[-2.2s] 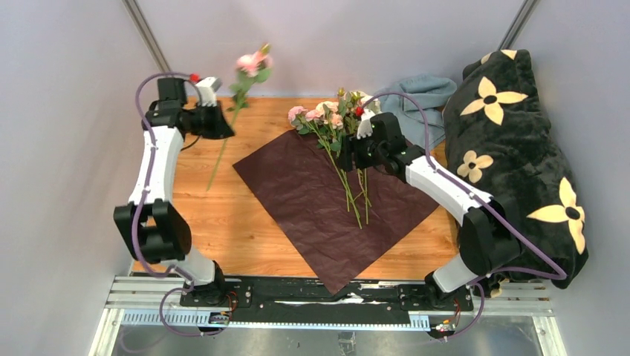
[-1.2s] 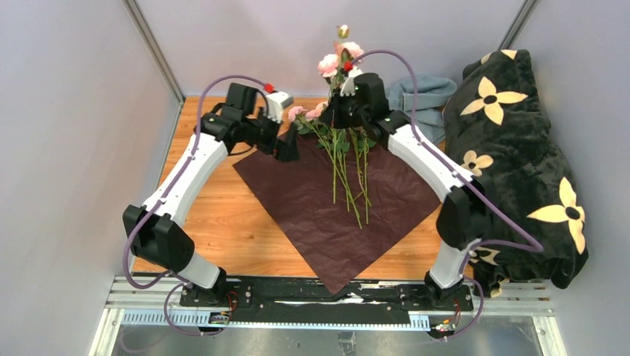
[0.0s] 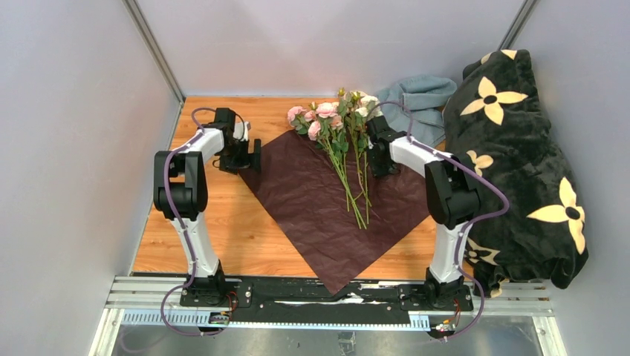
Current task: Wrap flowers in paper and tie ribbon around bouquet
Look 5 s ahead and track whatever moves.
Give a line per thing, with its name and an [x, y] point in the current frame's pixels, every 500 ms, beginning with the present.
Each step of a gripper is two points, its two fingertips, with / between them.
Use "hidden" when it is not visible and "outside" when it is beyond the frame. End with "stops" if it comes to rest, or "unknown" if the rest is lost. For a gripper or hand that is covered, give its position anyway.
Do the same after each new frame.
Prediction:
maroon wrapping paper: [335, 197] [330, 197] [312, 201] [300, 205] [300, 205] [300, 205] [300, 204] [298, 203] [296, 200] [295, 196] [294, 190]
pink rose stem: [337, 152] [320, 151] [301, 157] [283, 162] stops
bunch of pink and white roses: [342, 144] [328, 144] [310, 150] [296, 154] stops
robot's left gripper: [238, 173]/[261, 172] [263, 173]/[263, 173] [236, 179]/[236, 179] [227, 189]/[227, 189] [228, 189]/[228, 189] [227, 188]/[227, 188] [224, 187]/[224, 187] [223, 186]/[223, 186] [220, 186]/[224, 185] [235, 151]/[253, 169] [269, 201]/[268, 232]
robot's right gripper: [376, 177]/[380, 176] [341, 174]/[343, 173] [378, 161]/[388, 158] [381, 180]/[395, 177] [332, 276]/[317, 259] [324, 278]/[310, 265] [321, 276]/[315, 271] [309, 254]/[304, 245] [307, 251]/[305, 249] [306, 240]/[306, 240] [303, 227]/[303, 227]

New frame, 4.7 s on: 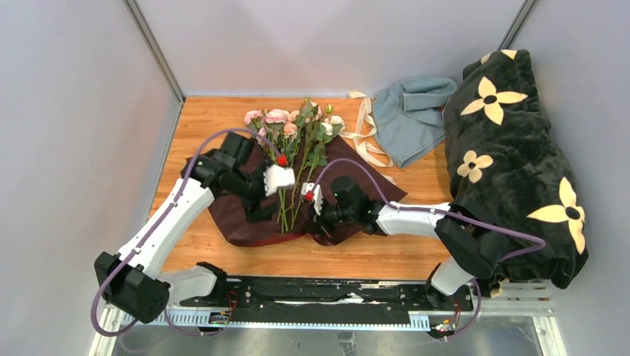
robot's left gripper: [268, 190]/[272, 217] [270, 208]/[268, 239] [277, 222]/[277, 222] [278, 225]/[278, 225] [281, 198]/[281, 198] [280, 194]/[280, 194] [270, 185]/[280, 198] [276, 219]/[276, 219] [253, 231]/[253, 231] [234, 228]/[234, 228] [285, 229]/[285, 229]
robot's right gripper: [304, 230]/[304, 230] [306, 227]/[306, 227] [309, 238]/[312, 226] [316, 260]/[317, 250] [320, 237]/[320, 237] [313, 215]/[313, 214] [312, 229]/[312, 229] [312, 229]/[312, 229] [313, 229]/[313, 229] [317, 231]/[317, 231] [318, 232]/[318, 232]

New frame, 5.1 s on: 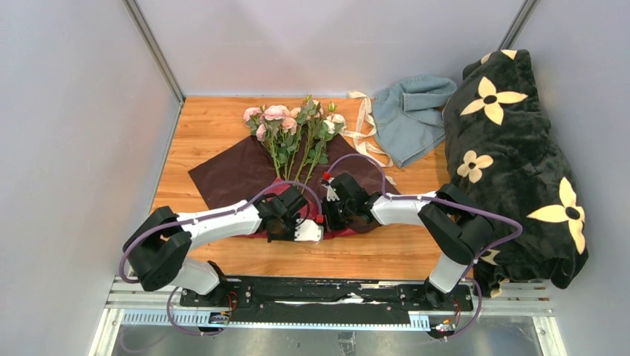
robot's left gripper: [281, 234]/[281, 234] [243, 232]/[243, 232] [233, 208]/[233, 208] [284, 218]/[284, 218] [285, 216]/[285, 216] [285, 216]/[285, 216] [285, 216]/[285, 216] [284, 217]/[284, 217] [286, 213]/[286, 213] [292, 209]/[294, 211] [309, 205]/[311, 207]
robot's right gripper: [318, 232]/[318, 232] [318, 232]/[318, 232] [320, 232]/[320, 232] [321, 232]/[321, 232] [369, 244]/[369, 244] [338, 241]/[358, 246] [328, 237]/[342, 247] [336, 233]/[338, 235] [341, 221]/[341, 221] [340, 212]/[340, 212] [338, 216]/[338, 216]

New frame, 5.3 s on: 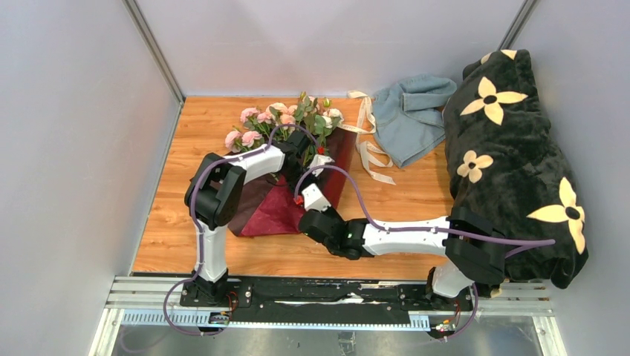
maroon wrapping paper: [280, 183] [273, 184] [271, 184] stops
robot's left gripper: [309, 204]/[311, 206] [306, 199]/[311, 203] [272, 159]/[284, 163] [258, 165]/[270, 166] [254, 167]/[266, 169] [254, 182]/[269, 183] [265, 190]/[277, 192] [277, 188]/[278, 188] [263, 190]/[263, 190] [260, 199]/[260, 199] [259, 196]/[259, 196]
robot's right gripper: [327, 215]/[327, 215] [306, 223]/[306, 223] [306, 229]/[306, 229] [304, 229]/[304, 229] [305, 229]/[305, 229] [305, 229]/[305, 229] [305, 228]/[305, 228] [304, 228]/[304, 228] [302, 236]/[304, 227] [298, 216]/[301, 208] [302, 226]/[307, 218]

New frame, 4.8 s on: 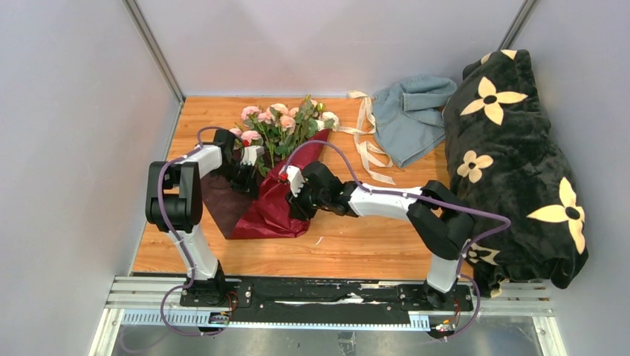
maroon wrapping paper: [266, 186] [267, 186] [269, 186] [269, 186] [270, 186] [270, 186] [271, 186] [273, 186] [275, 187] [278, 189] [280, 190]
robot's left gripper: [258, 198]/[258, 198] [266, 188]/[266, 188] [271, 182]/[271, 182] [273, 182]/[273, 182] [274, 181]/[274, 181] [278, 181]/[278, 181] [279, 179]/[279, 179] [272, 171]/[284, 179] [252, 203]/[264, 218] [257, 214]/[267, 226] [256, 202]/[268, 216]
robot's right gripper: [290, 216]/[293, 212] [294, 235]/[298, 224] [297, 219]/[302, 210] [297, 219]/[308, 206] [290, 216]/[299, 204] [297, 210]/[299, 207] [295, 216]/[302, 204] [304, 204]/[304, 204] [315, 209]/[315, 209] [324, 215]/[324, 215] [329, 218]/[329, 218]

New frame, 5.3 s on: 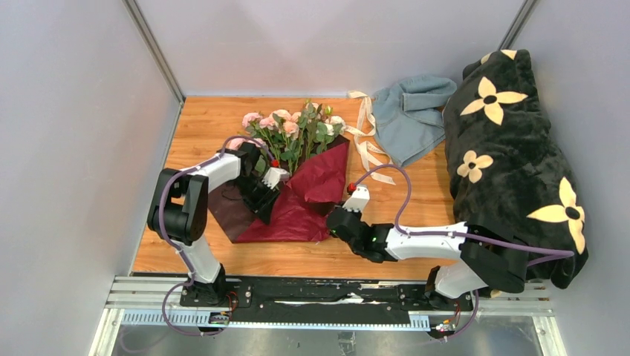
maroon wrapping paper: [281, 191] [280, 190] [277, 189] [273, 188] [270, 188] stops
robot's left gripper: [264, 218]/[270, 223] [277, 211]/[277, 211] [278, 211]/[278, 211] [257, 182]/[268, 188] [217, 171]/[231, 171] [238, 198]/[255, 193] [258, 191]/[260, 191] [255, 184]/[255, 184] [255, 187]/[255, 187] stops
robot's right gripper: [331, 217]/[331, 217] [324, 215]/[324, 215] [294, 223]/[294, 223] [281, 225]/[281, 225] [282, 227]/[282, 227] [282, 227]/[282, 227] [282, 228]/[282, 228] [289, 246]/[292, 235] [282, 227]/[283, 225] [316, 242]/[316, 242] [296, 198]/[296, 198]

